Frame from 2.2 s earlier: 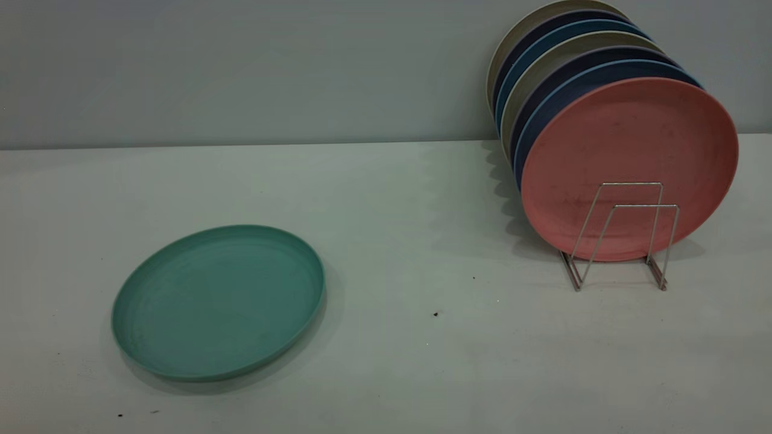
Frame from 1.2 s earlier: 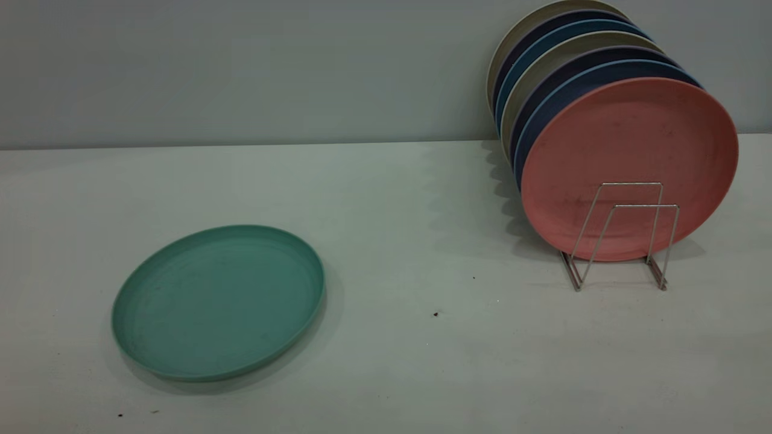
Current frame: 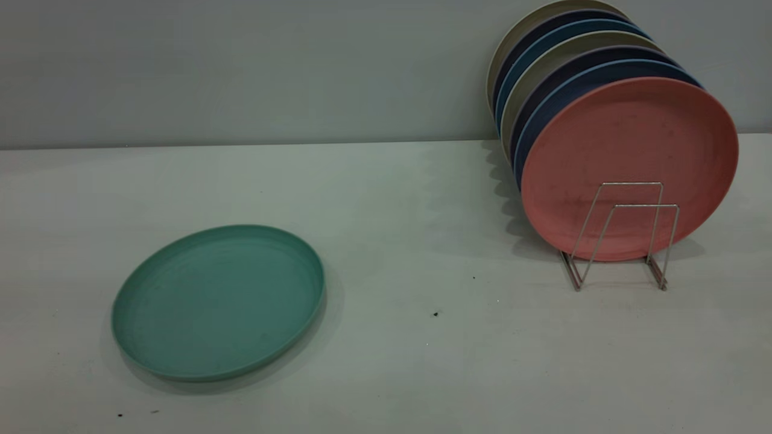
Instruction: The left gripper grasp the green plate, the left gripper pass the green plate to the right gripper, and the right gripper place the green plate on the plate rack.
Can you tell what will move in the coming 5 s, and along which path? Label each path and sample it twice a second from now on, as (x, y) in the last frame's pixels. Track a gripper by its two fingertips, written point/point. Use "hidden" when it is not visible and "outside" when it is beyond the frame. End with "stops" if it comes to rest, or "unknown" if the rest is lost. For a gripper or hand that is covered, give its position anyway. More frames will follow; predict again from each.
green plate: (218, 303) (218, 303) (218, 303) (218, 303) (218, 303) (222, 302) (235, 302) (264, 299) (275, 260) (300, 245) (340, 244)
robot's left gripper: outside outside outside/(31, 180) (58, 256)/(110, 245) (106, 303)/(151, 286) (127, 313)/(164, 296) (150, 316)/(153, 314) (182, 307)/(183, 307) (187, 256)/(188, 256) (221, 253)/(222, 252) (260, 250)/(261, 250)
robot's right gripper: outside outside (463, 172)/(506, 167) (365, 241)/(407, 233) (363, 242)/(406, 234) (362, 240)/(405, 233) (357, 246)/(402, 245) (411, 184)/(447, 200) (406, 184)/(438, 202) (391, 204)/(421, 225) (399, 210)/(423, 226)

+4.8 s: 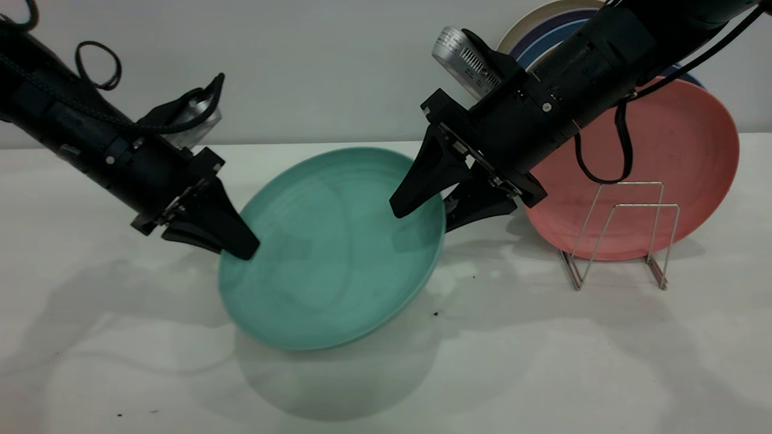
green plate: (332, 248) (340, 238) (338, 237) (368, 226) (473, 142) (582, 94) (635, 84) (655, 77) (655, 92) (650, 121) (646, 152)
robot's left gripper: (249, 252)/(250, 251) (264, 249)/(268, 246) (275, 247)/(301, 212) (252, 224)/(275, 199) (207, 191)/(229, 165) stops
robot's right gripper: (396, 208)/(425, 228) (410, 216)/(418, 221) (410, 216)/(415, 218) (431, 219)/(436, 221) (501, 92)/(502, 90) (616, 12)/(615, 4) (663, 20)/(663, 13) (696, 8)/(696, 0) (691, 31)/(691, 24) (684, 56)/(684, 49) (679, 69)/(679, 47)

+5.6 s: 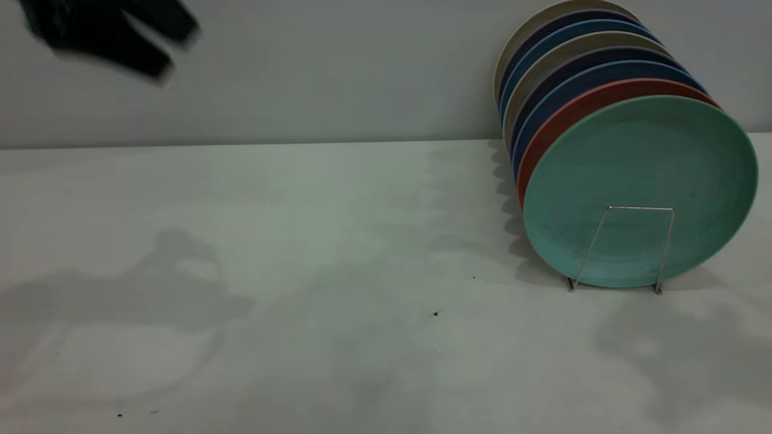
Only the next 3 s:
robot's left gripper: (167, 70)/(191, 34) outside outside outside outside outside outside

